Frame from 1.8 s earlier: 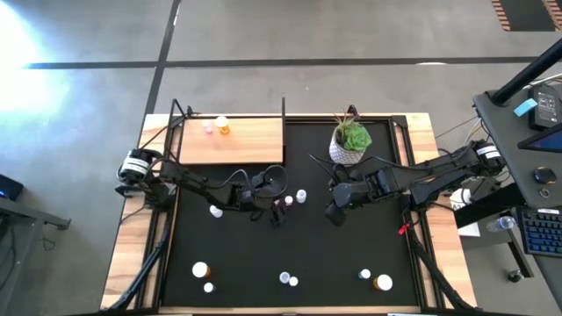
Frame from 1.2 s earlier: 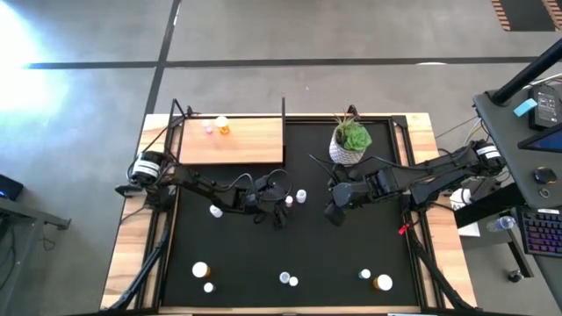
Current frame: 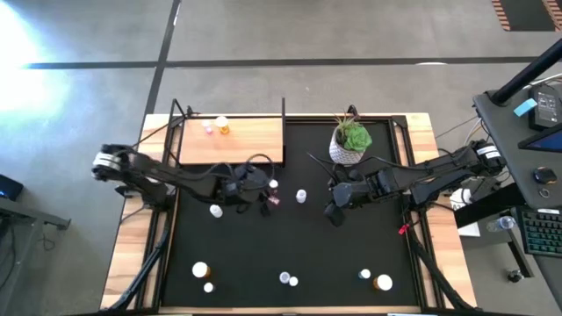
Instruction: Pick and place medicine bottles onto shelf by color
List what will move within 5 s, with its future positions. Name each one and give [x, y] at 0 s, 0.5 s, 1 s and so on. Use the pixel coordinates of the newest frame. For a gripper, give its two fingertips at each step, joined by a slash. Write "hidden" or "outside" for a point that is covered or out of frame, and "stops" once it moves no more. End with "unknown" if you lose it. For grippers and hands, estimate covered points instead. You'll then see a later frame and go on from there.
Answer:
pink bottle with white cap: [273, 186] [232, 164] [215, 156] [208, 145] hidden hidden hidden hidden hidden hidden hidden
left gripper: [273, 183]/[271, 192] [233, 161]/[231, 170] [213, 153]/[218, 161] [206, 143]/[213, 149] [203, 138]/[212, 144] [202, 138]/[211, 143] stops

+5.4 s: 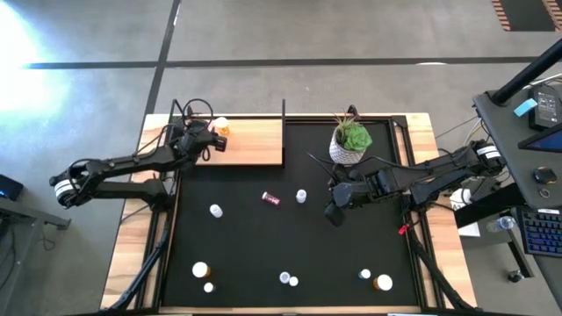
left gripper: [200, 132]/[214, 140] [216, 134]/[229, 146] [237, 170]/[236, 187] [232, 181]/[228, 197] [226, 192]/[220, 207] [220, 203]/[212, 218] [220, 205]/[214, 216] [222, 204]/[217, 213] [236, 182]/[232, 192] [246, 153]/[239, 161] [246, 133]/[237, 139]

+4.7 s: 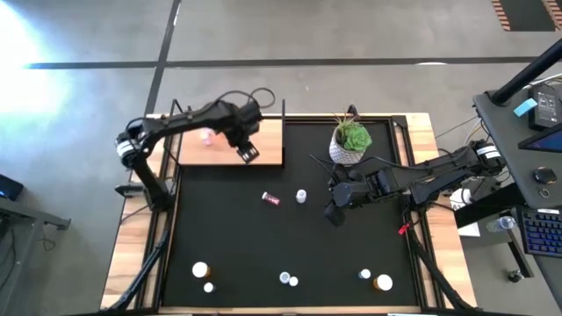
left gripper: [246, 142]/[238, 148] [246, 127]/[237, 133] [245, 126]/[236, 132] [245, 127]/[237, 132] [246, 127]/[237, 133] [246, 127]/[237, 133] [247, 126]/[236, 133] [247, 126]/[236, 133] [248, 123]/[235, 131] [248, 119]/[234, 127] [248, 115]/[234, 124]

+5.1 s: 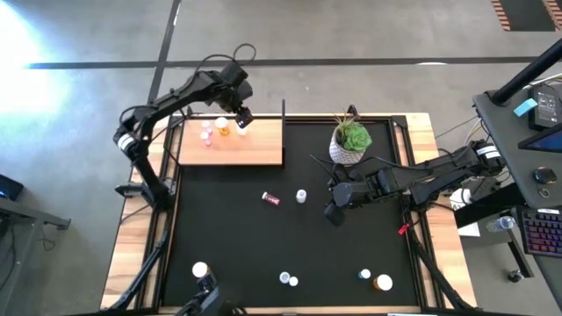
left gripper: [248, 114]/[234, 123] [252, 122]/[240, 134] [249, 171]/[242, 188] [241, 209]/[228, 222] [236, 223]/[221, 233] stops
right gripper: [333, 192]/[336, 207] [333, 192]/[336, 207] [321, 190]/[319, 204] [303, 187]/[297, 197] [313, 239]/[313, 250] [346, 262]/[356, 273] [351, 264]/[362, 275] [355, 265]/[367, 278] [357, 267]/[368, 278] [359, 269]/[367, 278] [353, 264]/[360, 272]

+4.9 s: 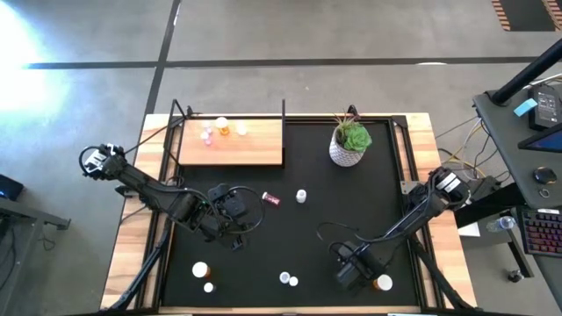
left gripper: [237, 224]/[222, 234] [230, 219]/[215, 230] [223, 212]/[208, 224] [219, 209]/[204, 220] [218, 208]/[203, 219] [217, 208]/[203, 219] [226, 210]/[212, 222] [256, 219]/[247, 233] [270, 217]/[265, 232] [278, 213]/[276, 230] [282, 207]/[281, 224]
right gripper: [359, 269]/[366, 277] [329, 240]/[335, 248] [305, 213]/[309, 223] [293, 203]/[296, 213] [290, 204]/[292, 213] [289, 203]/[291, 214] [294, 200]/[297, 216] [322, 208]/[327, 224] [340, 217]/[348, 232] [354, 223]/[363, 238] [353, 223]/[361, 238]

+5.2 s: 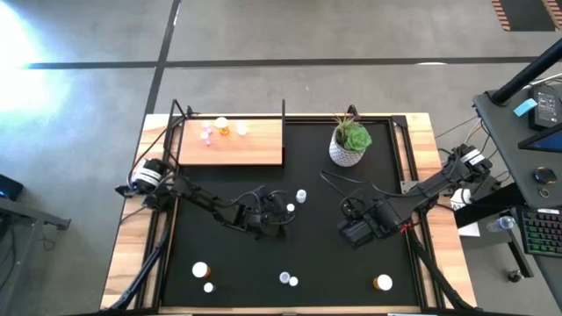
small teal bottle with white cap: [291, 209] [290, 208] [291, 209] [284, 193] [273, 166] [261, 140] [261, 134] [262, 131] stops
left gripper: [284, 205]/[283, 221] [289, 204]/[287, 217] [292, 205]/[289, 215] [284, 190]/[284, 199] [270, 164]/[274, 173] [256, 139]/[263, 147] [257, 134]/[264, 141] [257, 131]/[265, 137] stops
right gripper: [352, 223]/[361, 238] [352, 223]/[360, 238] [351, 223]/[360, 238] [351, 223]/[360, 238] [351, 223]/[360, 238] [350, 224]/[359, 239] [345, 226]/[354, 241] [343, 226]/[352, 241] stops

